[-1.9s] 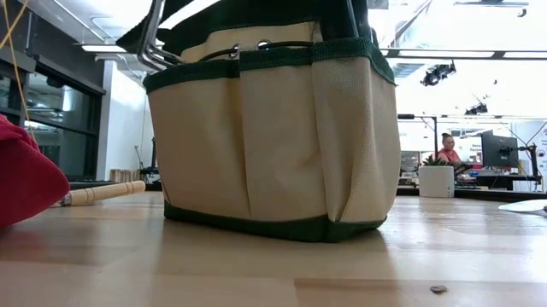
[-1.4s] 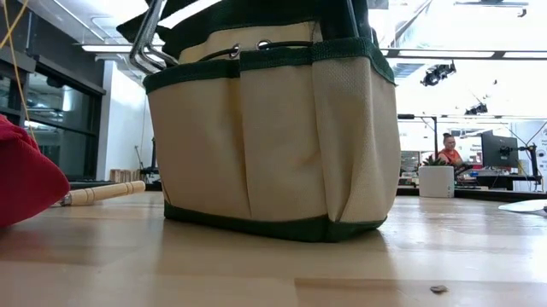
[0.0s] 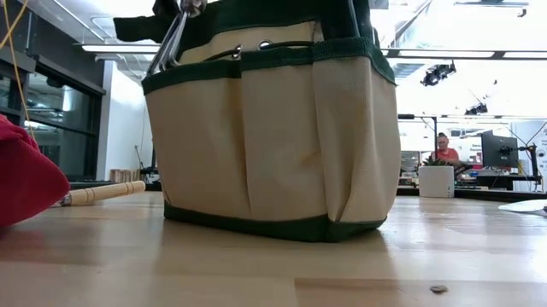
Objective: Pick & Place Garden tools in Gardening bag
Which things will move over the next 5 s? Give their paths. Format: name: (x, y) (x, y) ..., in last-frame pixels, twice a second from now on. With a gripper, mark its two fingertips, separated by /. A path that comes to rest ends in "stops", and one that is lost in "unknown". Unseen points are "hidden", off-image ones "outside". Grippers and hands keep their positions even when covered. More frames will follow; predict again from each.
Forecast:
beige and green gardening bag: (273, 121) (271, 121) (276, 121) (278, 121) (279, 122) (279, 122) (279, 121) (279, 121) (279, 121) (279, 121) (262, 120)
hand rake with wooden handle: (182, 19) (190, 33) (201, 41) (208, 47) (213, 54) (212, 56) (202, 54) (196, 53) (194, 54) (190, 55) (168, 53)
green-handled pruning shears: (347, 60) (343, 60) (342, 60) (342, 60) (341, 60) (341, 61) (342, 61) (342, 61) (342, 61) (342, 61) (335, 51)

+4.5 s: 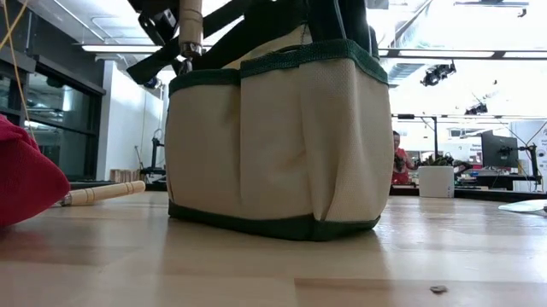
beige and green gardening bag: (279, 121) (262, 120) (268, 120) (266, 120) stops
hand rake with wooden handle: (190, 55) (168, 53) (179, 66) (178, 76) (178, 80) (176, 81) (174, 81) stops
green-handled pruning shears: (342, 61) (335, 51) (320, 58) (312, 59) stops
robot's left gripper: outside outside outside outside outside outside (68, 15)/outside outside outside outside outside

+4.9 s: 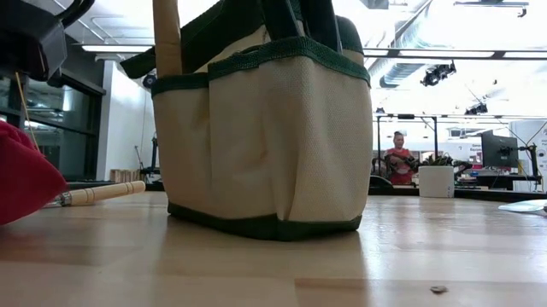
red cloth: (22, 173) (33, 115) (44, 57) (76, 11) (193, 12) hidden hidden hidden hidden hidden hidden
robot's left gripper: outside outside outside outside outside (244, 6)/(243, 6) (247, 32)/(240, 32) (247, 39)/(220, 36) (236, 20)/(219, 10) (165, 22)/(164, 22) (102, 51)/(102, 51)
robot's right gripper: outside outside outside outside outside outside outside outside outside outside/(411, 7) (422, 26)/(424, 39)

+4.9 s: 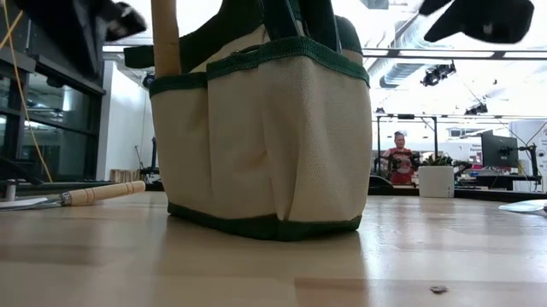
beige and green gardening bag: (262, 120) (262, 120) (262, 120) (262, 120) (261, 120) (257, 121) (255, 126) (257, 131) stops
hand rake with wooden handle: (170, 82) (170, 82) (170, 82) (171, 82) (173, 84) (181, 89) (193, 92) hidden hidden hidden hidden
green-handled pruning shears: (308, 60) (308, 60) (308, 60) (307, 60) (284, 59) (236, 65) (206, 82) (195, 94) stops
robot's left gripper: (104, 50)/(104, 50) (113, 77)/(113, 77) (123, 90)/(123, 90) (146, 75)/(146, 75) (182, 93)/(182, 93) (216, 110)/(216, 110) (250, 106)/(250, 106) (270, 112)/(270, 112) (265, 85)/(265, 85) (251, 29)/(251, 29) outside
robot's right gripper: (425, 16)/(428, 38) (420, 81)/(420, 81) (375, 144)/(375, 144) (360, 154)/(360, 154) (346, 139)/(346, 139) (344, 102)/(344, 102) (314, 97)/(314, 97) (285, 104)/(285, 104) (303, 85)/(303, 85) (356, 41)/(356, 41) (386, 95)/(386, 95)

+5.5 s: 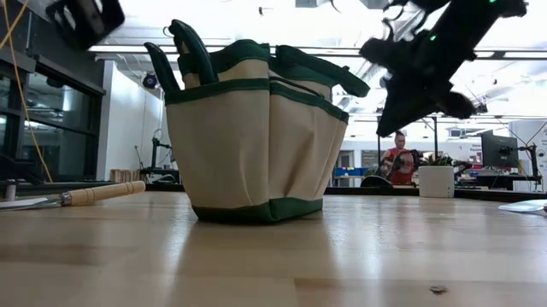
beige and green gardening bag: (257, 131) (258, 132) (260, 134) (266, 139) (266, 139) (261, 138) (259, 136) (265, 132) stops
green-handled pruning shears: (195, 93) (199, 93) (202, 94) hidden hidden hidden hidden (360, 103) stops
robot's left gripper: outside outside (307, 43)/(307, 43) (297, 104)/(297, 104) (253, 151)/(253, 151) (230, 136)/(230, 136) (213, 148)/(213, 148) (194, 161)/(194, 161) (181, 160)/(181, 160) (168, 125)/(168, 125) (148, 113)/(148, 113)
robot's right gripper: (380, 134)/(380, 134) (346, 134)/(346, 134) (316, 140)/(316, 140) (312, 154)/(312, 154) (322, 159)/(322, 159) (329, 161)/(329, 161) (340, 162)/(340, 162) (353, 162)/(353, 162) (365, 160)/(365, 160) (381, 155)/(381, 155) (398, 103)/(398, 103)

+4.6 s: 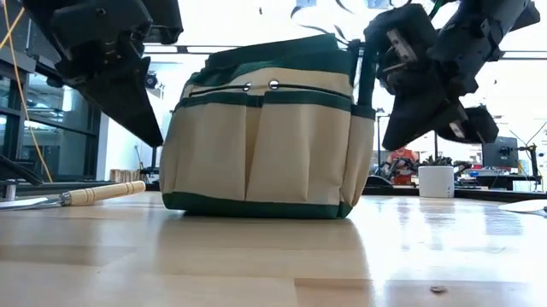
green-handled pruning shears: (363, 101) (361, 100) (360, 100) (360, 100) (359, 100) (358, 100) (355, 100) stops
robot's left gripper: (167, 120)/(167, 120) (141, 113)/(141, 113) (122, 67)/(122, 67) (131, 47)/(131, 47) (134, 43)/(134, 43) (141, 33)/(141, 33) (135, 34)/(135, 34) (137, 29)/(137, 29) (137, 29)/(137, 29) (140, 3)/(140, 3) outside
robot's right gripper: (387, 148)/(387, 148) (400, 86)/(400, 86) outside outside (363, 60)/(363, 60) (312, 27)/(312, 27) (290, 21)/(290, 21) (281, 31)/(281, 31) (289, 3)/(289, 3) outside/(337, 3) (430, 12)/(439, 32)

